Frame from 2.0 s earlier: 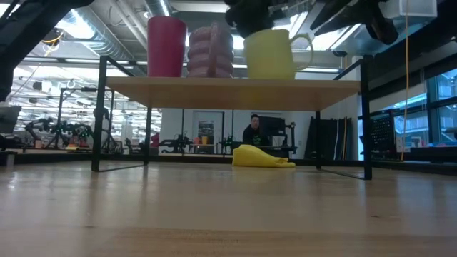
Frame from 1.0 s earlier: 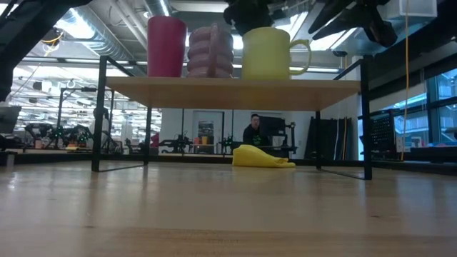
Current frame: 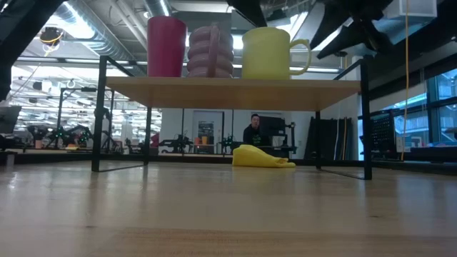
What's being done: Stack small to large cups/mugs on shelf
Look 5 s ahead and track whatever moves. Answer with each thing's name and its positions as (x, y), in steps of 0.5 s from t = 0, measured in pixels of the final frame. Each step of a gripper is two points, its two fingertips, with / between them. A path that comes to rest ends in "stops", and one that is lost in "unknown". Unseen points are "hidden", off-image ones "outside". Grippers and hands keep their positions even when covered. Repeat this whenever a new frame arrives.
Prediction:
robot's left gripper: (267, 29)/(266, 27) (272, 34)/(271, 33) (267, 42)/(267, 41) (272, 54)/(272, 53) (277, 54)/(277, 53) (280, 52)/(280, 51) (283, 49)/(283, 48) (277, 49)/(277, 48) (270, 3)/outside outside outside
robot's right gripper: (308, 50)/(316, 58) (299, 50)/(306, 59) (297, 47)/(304, 56) (296, 46)/(303, 55) (291, 40)/(298, 50) (279, 44)/(286, 54) (276, 39)/(283, 50) (280, 44)/(287, 54) outside/(293, 8) outside outside

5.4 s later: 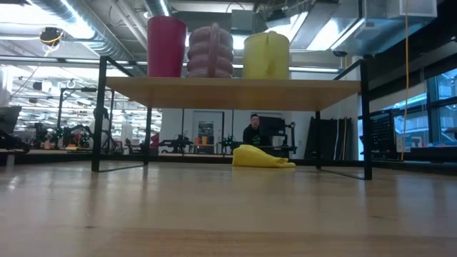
clear glass mug with water: hidden hidden hidden (72, 110) (189, 116) (232, 114) (230, 114) (229, 115) (238, 116) (246, 118) (257, 100)
robot's left gripper: outside outside outside outside (105, 137)/(120, 118) (168, 130)/(184, 113) (110, 143)/(124, 128) (33, 114)/(49, 87) (137, 101)/(154, 77) (188, 112)/(204, 94) (173, 110)/(188, 90)
robot's right gripper: outside outside outside outside outside outside outside outside/(302, 66) (266, 31)/(291, 87) (280, 43)/(305, 97) (289, 74)/(305, 106)

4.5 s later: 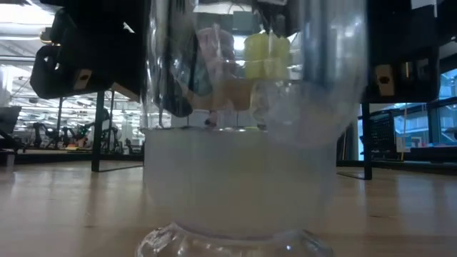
yellow mug: (266, 57) (266, 57) (266, 57) (266, 57) (265, 58) (264, 58) (263, 58) (260, 58) stops
clear glass mug with water: (246, 118) (257, 100) (267, 82) (281, 64) (297, 46) (313, 29) (332, 36) (338, 36) (325, 45) (313, 57) (304, 60)
robot's left gripper: (188, 112)/(204, 94) (173, 110)/(188, 90) (53, 78)/(63, 40) outside (57, 89)/(69, 61) (66, 96)/(78, 71) (121, 66)/(134, 41) (168, 31)/(180, 8) (183, 50)/(196, 30) (187, 54)/(200, 35) (189, 54)/(202, 36)
robot's right gripper: (280, 43)/(305, 97) (289, 74)/(305, 106) (299, 96)/(302, 102) (347, 32)/(347, 33) (330, 6)/(330, 6) (327, 24)/(327, 24) (334, 18)/(334, 18) (345, 37)/(346, 37) (335, 46)/(336, 46) (319, 55)/(319, 55) (311, 60)/(311, 60)

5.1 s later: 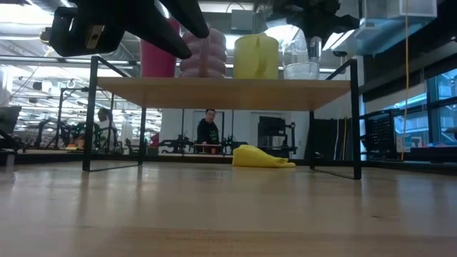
robot's left gripper: (190, 54)/(203, 36) (182, 58)/(193, 41) (164, 49)/(175, 28) (165, 47)/(176, 27) outside outside outside outside (88, 11)/(84, 3) (106, 13)/(101, 4) (107, 46)/(101, 38)
robot's right gripper: (311, 60)/(311, 60) (313, 57)/(314, 57) (313, 63)/(317, 64) (306, 51)/(314, 54) outside outside outside outside outside outside outside

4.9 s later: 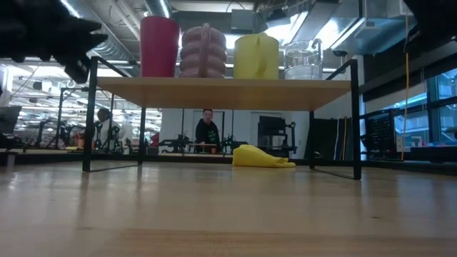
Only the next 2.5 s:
robot's left gripper: (106, 34)/(100, 26) (103, 46)/(96, 39) stops
robot's right gripper: outside (405, 38)/(394, 43) stops

